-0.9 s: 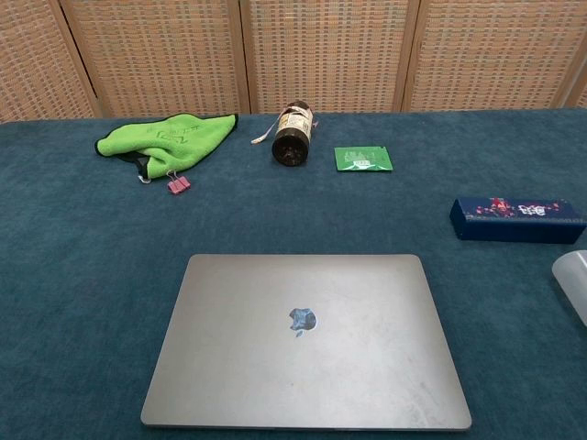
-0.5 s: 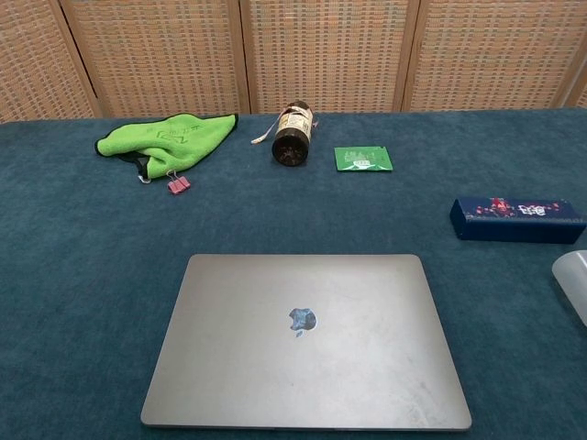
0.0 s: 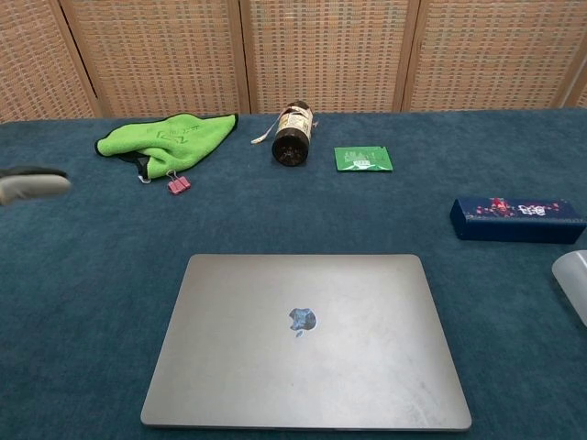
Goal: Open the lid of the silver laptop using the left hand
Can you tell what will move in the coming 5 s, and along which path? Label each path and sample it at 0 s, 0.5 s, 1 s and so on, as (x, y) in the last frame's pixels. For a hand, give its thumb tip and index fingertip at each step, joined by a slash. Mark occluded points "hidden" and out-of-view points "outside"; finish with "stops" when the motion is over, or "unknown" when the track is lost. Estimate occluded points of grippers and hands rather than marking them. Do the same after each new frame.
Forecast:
silver laptop: (305, 341) (305, 341) (305, 341) (305, 341) (305, 340) (308, 329) (312, 308) (314, 281) (312, 273) (309, 271) (307, 270)
left hand: (0, 307)/(70, 185) (139, 438)/(274, 316) (238, 438)/(371, 330) (292, 438)/(422, 340) (306, 438)/(431, 344) (314, 417)/(421, 333) (323, 374)/(413, 299) (327, 305)/(405, 230) (324, 277)/(395, 202) (317, 269)/(385, 195) (314, 264)/(381, 192)
right hand: outside outside outside outside outside outside outside outside outside (548, 303)/(485, 328) (484, 312)/(429, 331)

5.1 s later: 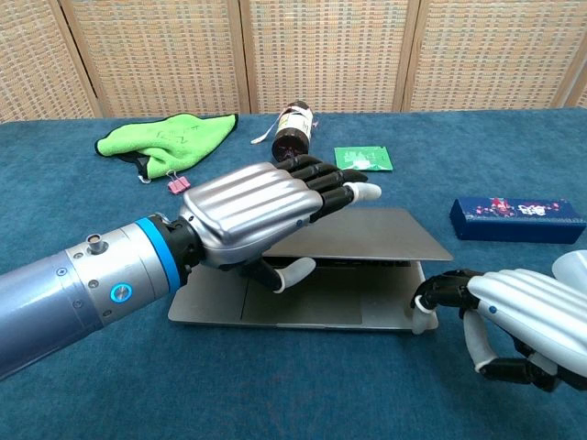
silver laptop: (306, 269) (306, 269) (305, 269) (305, 259) (305, 227) (305, 207) stops
left hand: (314, 263)/(380, 192) (315, 261)/(380, 190) (313, 256)/(378, 185) (288, 199)/(346, 127) (253, 143)/(298, 73) (240, 102)/(277, 33) (229, 95)/(261, 30) (216, 93)/(245, 30) (205, 92)/(233, 29) (203, 94)/(234, 26) (117, 48)/(144, 0)
right hand: (471, 313)/(417, 332) (459, 312)/(403, 318) (449, 311)/(402, 313) (452, 316)/(404, 316) (453, 317)/(405, 317) (445, 313)/(397, 313) (450, 315)/(403, 315) (456, 321)/(407, 321) (456, 320)/(408, 321) (456, 300)/(405, 298) (524, 199)/(466, 195)

